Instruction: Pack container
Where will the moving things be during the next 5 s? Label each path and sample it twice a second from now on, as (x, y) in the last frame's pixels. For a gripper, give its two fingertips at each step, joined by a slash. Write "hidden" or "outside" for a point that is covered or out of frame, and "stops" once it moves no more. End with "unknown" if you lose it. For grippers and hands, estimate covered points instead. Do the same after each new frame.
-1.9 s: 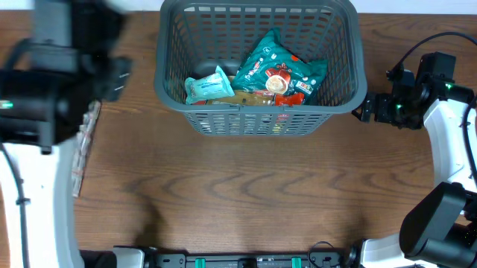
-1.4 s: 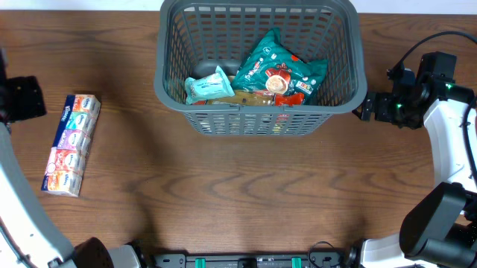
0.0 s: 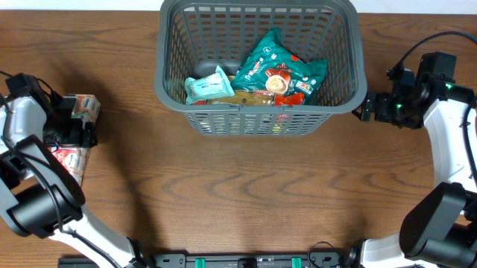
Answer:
Kleenex tissue multipack: (71, 144) (76, 143) (79, 110) (116, 54) (217, 37) (238, 53) (239, 78) (239, 84) stops
left gripper: (94, 137)/(58, 132) (93, 136)/(63, 133) (94, 107)/(62, 104) (130, 60)/(100, 49) (222, 50)/(203, 24) (241, 51)/(235, 18) (243, 55)/(250, 15) (157, 37)/(130, 14) (124, 62)/(84, 47) (127, 104)/(78, 92) (141, 148)/(79, 139)
right gripper: (353, 112)/(364, 95) (352, 113)/(364, 97) (352, 113)/(364, 97) (352, 113)/(364, 96) (353, 111)/(364, 95) (357, 108)/(366, 91) (362, 105)/(368, 85) (388, 73)/(389, 52) (390, 105)/(388, 79) (376, 144)/(373, 117) (359, 176)/(354, 150)

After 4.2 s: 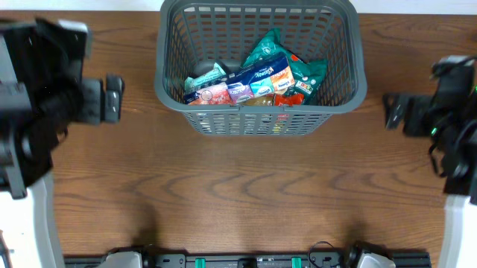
left gripper: (119, 77)/(78, 63) (133, 121)/(79, 111) (146, 165)/(79, 158) (147, 165)/(79, 158) (147, 165)/(79, 158) (147, 165)/(79, 158) (147, 165)/(79, 158) (147, 165)/(79, 158) (147, 165)/(79, 158) (147, 155)/(81, 152) (155, 142)/(97, 139)
right gripper: (387, 125)/(385, 97) (369, 157)/(366, 130) (352, 189)/(347, 163) (352, 189)/(347, 163) (337, 159)/(379, 151) (319, 154)/(373, 136) (326, 151)/(378, 143) (328, 149)/(381, 145) stops

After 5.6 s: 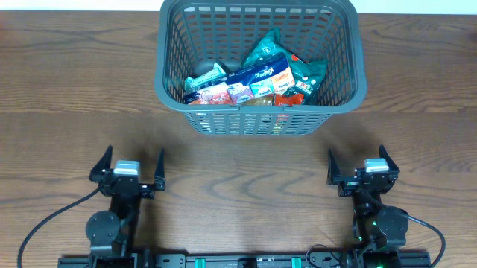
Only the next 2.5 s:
left gripper: (162, 148)/(111, 145) (164, 151)/(114, 148) (167, 154)/(117, 150) stops

